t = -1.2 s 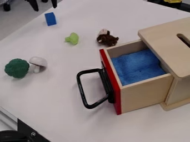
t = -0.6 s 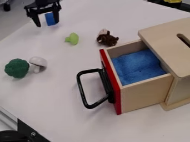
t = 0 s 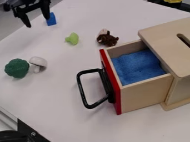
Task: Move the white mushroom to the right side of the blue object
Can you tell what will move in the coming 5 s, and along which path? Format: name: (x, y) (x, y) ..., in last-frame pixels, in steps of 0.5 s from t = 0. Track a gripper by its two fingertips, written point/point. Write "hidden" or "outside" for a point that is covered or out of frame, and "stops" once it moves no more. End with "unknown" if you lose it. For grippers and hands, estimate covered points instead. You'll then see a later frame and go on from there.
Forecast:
white mushroom: (38, 63) (38, 63) (38, 63) (38, 63) (38, 63) (37, 63) (36, 63) (32, 46) (39, 28) (48, 14) (64, 14)
black robot gripper: (30, 27)/(48, 20) (28, 44)/(46, 32) (30, 61)/(48, 49) (31, 70)/(49, 57) (33, 70)/(47, 59) (35, 70)/(45, 60) (38, 71)/(44, 61) (34, 54)/(41, 45) (40, 36)/(46, 27) (50, 22)/(56, 14) (64, 21)/(71, 14)

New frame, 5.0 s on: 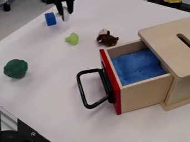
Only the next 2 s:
white mushroom: (64, 14) (66, 23) stops
black robot gripper: (64, 21)/(71, 14) (64, 27)/(72, 20) (61, 21)/(73, 16) (59, 16)/(74, 11) (56, 10)/(75, 7)

